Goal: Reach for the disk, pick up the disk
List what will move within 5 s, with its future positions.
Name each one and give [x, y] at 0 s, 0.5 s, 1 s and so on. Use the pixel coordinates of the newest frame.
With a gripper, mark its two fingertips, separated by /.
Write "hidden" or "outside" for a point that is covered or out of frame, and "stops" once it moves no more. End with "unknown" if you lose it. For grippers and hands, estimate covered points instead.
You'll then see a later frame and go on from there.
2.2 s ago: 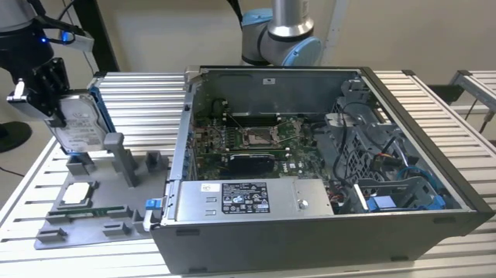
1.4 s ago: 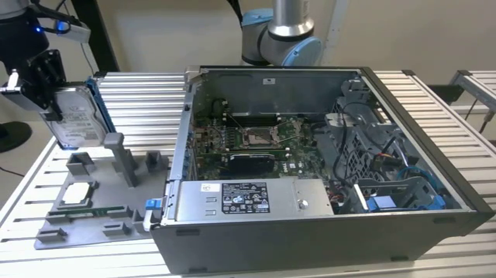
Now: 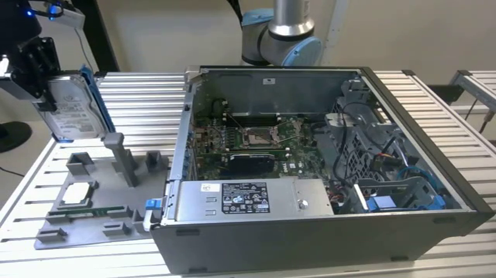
hard disk in blue caddy: [74, 108] [72, 105] [70, 102] [68, 98] [67, 95] [65, 93] [64, 90] [63, 88] [61, 85] [60, 83] [59, 81]
gripper: [55, 106]/[55, 106] [53, 103]/[53, 103] [51, 100]/[51, 100] [49, 97]/[49, 97] [47, 94]/[47, 94] [46, 91]/[46, 91] [44, 89]/[44, 89] [42, 86]/[42, 86] [41, 85]/[41, 85] [41, 83]/[41, 83] [39, 80]/[39, 80]

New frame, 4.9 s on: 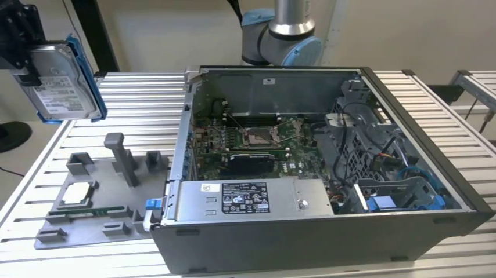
hard disk in blue caddy: [60, 82] [57, 78] [55, 73] [52, 68] [50, 63] [47, 58] [45, 54] [42, 50] [40, 45] [37, 40] [36, 38]
gripper: [39, 81]/[39, 81] [36, 76]/[36, 76] [33, 72]/[33, 72] [30, 67]/[30, 67] [27, 61]/[27, 61] [23, 56]/[23, 56] [20, 51]/[20, 51] [17, 45]/[17, 45] [13, 40]/[13, 40] [11, 36]/[11, 36] [9, 34]/[9, 34]

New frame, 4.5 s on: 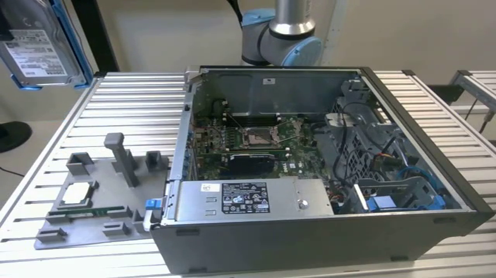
hard disk in blue caddy: [37, 40] [36, 38] [35, 36] [34, 34] [33, 33] [35, 33] [40, 33] [47, 33] [54, 33] [61, 33] [67, 33]
gripper: [11, 36]/[11, 36] [9, 34]/[9, 34] [7, 31]/[7, 31] [6, 29]/[6, 29] [6, 29]/[6, 29] [8, 29]/[8, 29] [15, 29]/[15, 29] [25, 29]/[25, 29] [33, 29]/[33, 29] [40, 29]/[40, 29] [46, 29]/[46, 29]

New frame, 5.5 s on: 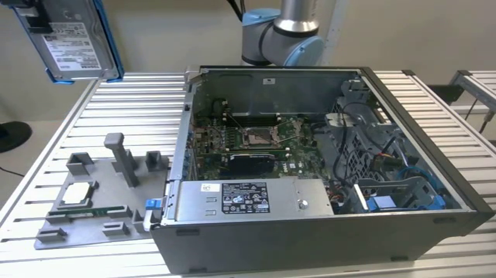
hard disk in blue caddy: [72, 33] [80, 33] [88, 33] [95, 33] [103, 33] [112, 33] [120, 33] [129, 33] [137, 33] [145, 33] [152, 33]
gripper: [52, 29]/[52, 29] [61, 29]/[61, 29] [70, 29]/[70, 29] [78, 29]/[78, 29] [87, 29]/[87, 29] [97, 29]/[97, 29] [106, 29]/[106, 29] [115, 29]/[115, 29] [124, 29]/[124, 29] [132, 29]/[132, 29] [140, 29]/[140, 29]

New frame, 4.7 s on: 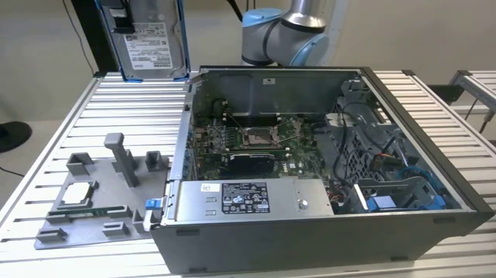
hard disk in blue caddy: [148, 33] [155, 33] [162, 33] [170, 33] [176, 33] [184, 33] [193, 33] [202, 33] [212, 33] [224, 33] [233, 33]
gripper: [136, 29]/[136, 29] [143, 29]/[143, 29] [151, 29]/[151, 29] [157, 29]/[157, 29] [164, 29]/[164, 29] [171, 29]/[171, 29] [182, 28]/[182, 28] [193, 28]/[193, 28] [203, 28]/[203, 28] [213, 28]/[213, 28] [223, 28]/[223, 28]

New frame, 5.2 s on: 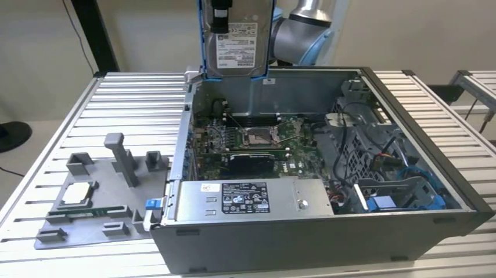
hard disk in blue caddy: [236, 33] [246, 33] [255, 33] [264, 33] [272, 33] [281, 33] [289, 33] [297, 33] [305, 33] [313, 33] [322, 33]
gripper: [226, 28]/[226, 28] [236, 28]/[236, 28] [245, 28]/[245, 28] [254, 28]/[254, 28] [262, 28]/[262, 28] [270, 28]/[270, 28] [279, 28]/[279, 28] [287, 28]/[287, 28] [295, 27]/[295, 27] [304, 27]/[304, 27] [313, 27]/[313, 27]

